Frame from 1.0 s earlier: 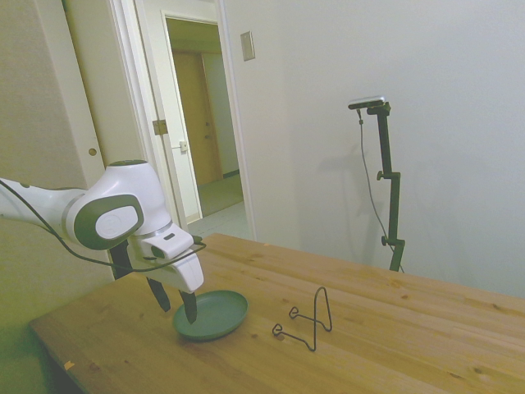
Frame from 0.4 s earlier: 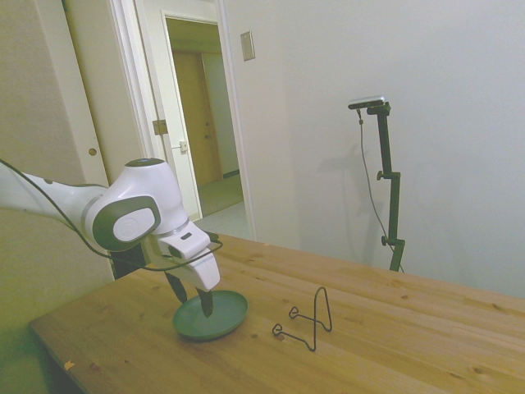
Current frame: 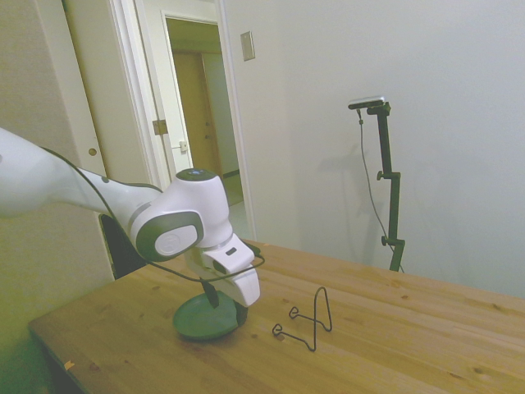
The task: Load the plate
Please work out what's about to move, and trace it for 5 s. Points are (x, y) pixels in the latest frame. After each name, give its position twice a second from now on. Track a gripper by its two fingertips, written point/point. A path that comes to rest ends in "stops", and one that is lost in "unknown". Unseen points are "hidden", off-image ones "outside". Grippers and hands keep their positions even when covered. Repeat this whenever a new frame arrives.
green plate: (210, 315) (210, 315) (210, 315) (210, 315) (210, 315) (210, 315) (209, 315) (208, 314) (206, 312) (214, 300) (230, 280)
gripper: (246, 321)/(223, 303) (253, 323)/(231, 302) (250, 331)/(230, 308) (247, 336)/(227, 312) (242, 334)/(223, 309) (239, 332)/(220, 307) (234, 331)/(220, 312) (230, 330)/(223, 321) (227, 325)/(227, 325) (233, 308)/(233, 308) (254, 266)/(254, 266)

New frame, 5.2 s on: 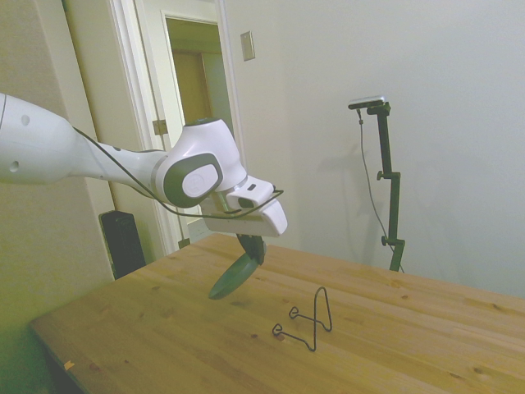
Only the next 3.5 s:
green plate: (235, 274) (263, 274) (283, 273) (297, 273) (307, 273) (309, 280) (311, 289) (312, 297)
gripper: (262, 259)/(262, 258) (282, 247)/(282, 247) (304, 236)/(304, 236) (312, 238)/(312, 238) (318, 231)/(318, 231) (316, 240)/(316, 240) (314, 252)/(314, 252) (314, 252)/(314, 252)

